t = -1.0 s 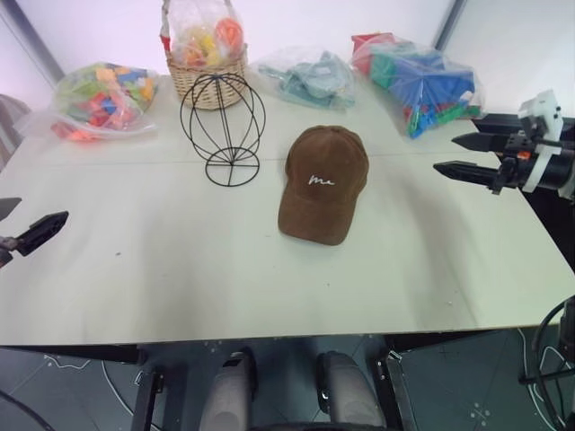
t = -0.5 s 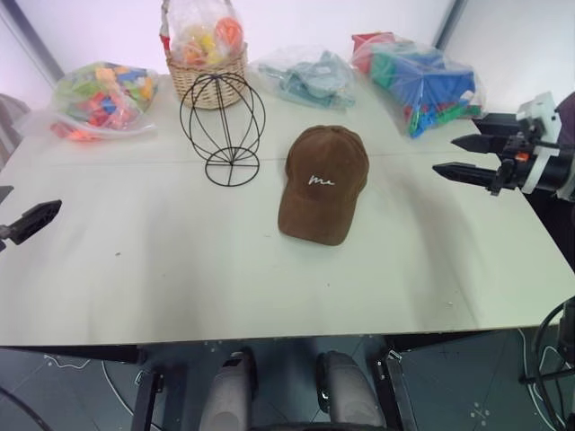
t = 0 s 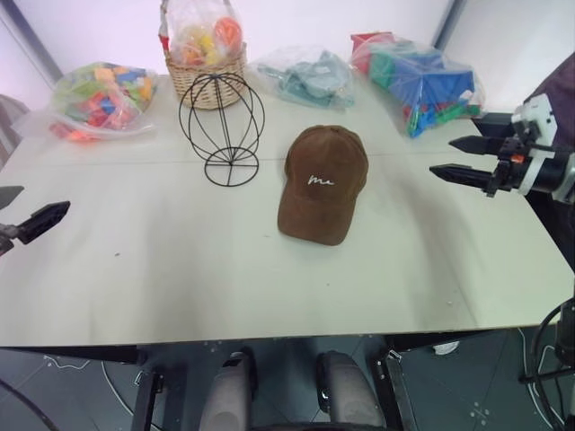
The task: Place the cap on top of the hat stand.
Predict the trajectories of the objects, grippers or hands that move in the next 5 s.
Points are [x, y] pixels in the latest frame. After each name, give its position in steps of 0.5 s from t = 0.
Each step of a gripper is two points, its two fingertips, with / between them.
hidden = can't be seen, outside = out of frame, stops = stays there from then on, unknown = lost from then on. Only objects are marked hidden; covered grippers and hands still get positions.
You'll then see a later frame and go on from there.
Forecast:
brown baseball cap: [323, 184] [323, 184] [326, 184] [329, 185] [331, 185] [331, 185] [324, 175] [316, 134] [271, 20] [208, 55] [213, 85]
left gripper: [24, 187]/[70, 202] [26, 181]/[70, 196] [75, 186]/[108, 205] [124, 191]/[145, 215] [155, 195]/[169, 221] [150, 197]/[167, 222] [144, 195]/[163, 219] [124, 179]/[146, 202] [77, 136]/[108, 156] [57, 139]/[93, 154] [62, 139]/[98, 154]
right gripper: [448, 143]/[429, 168] [447, 135]/[423, 163] [402, 170]/[384, 205] [358, 206]/[345, 246] [324, 229]/[318, 267] [321, 225]/[317, 250] [321, 212]/[321, 221] [318, 162]/[318, 171] [274, 53]/[273, 66] [210, 92]/[211, 104] [212, 124]/[213, 135]

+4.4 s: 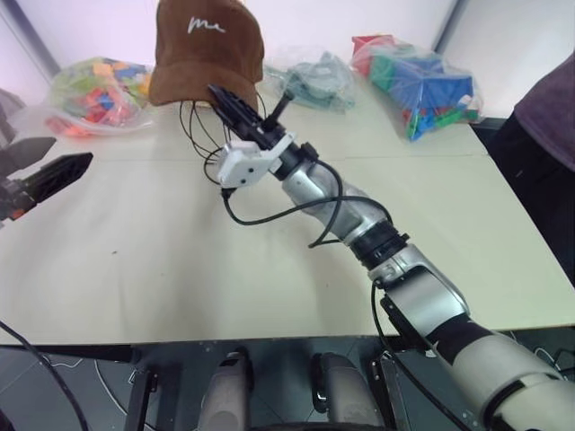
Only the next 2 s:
brown baseball cap: [208, 49] [212, 79] [216, 109] [220, 128] [222, 128]
left gripper: [57, 139]/[93, 154] [61, 139]/[97, 154] [65, 138]/[101, 154] [68, 141]/[103, 156] [67, 144]/[102, 159]
right gripper: [209, 85]/[210, 98] [212, 117]/[213, 129] [214, 150]/[215, 160] [216, 167]/[215, 182] [216, 160]/[208, 193]

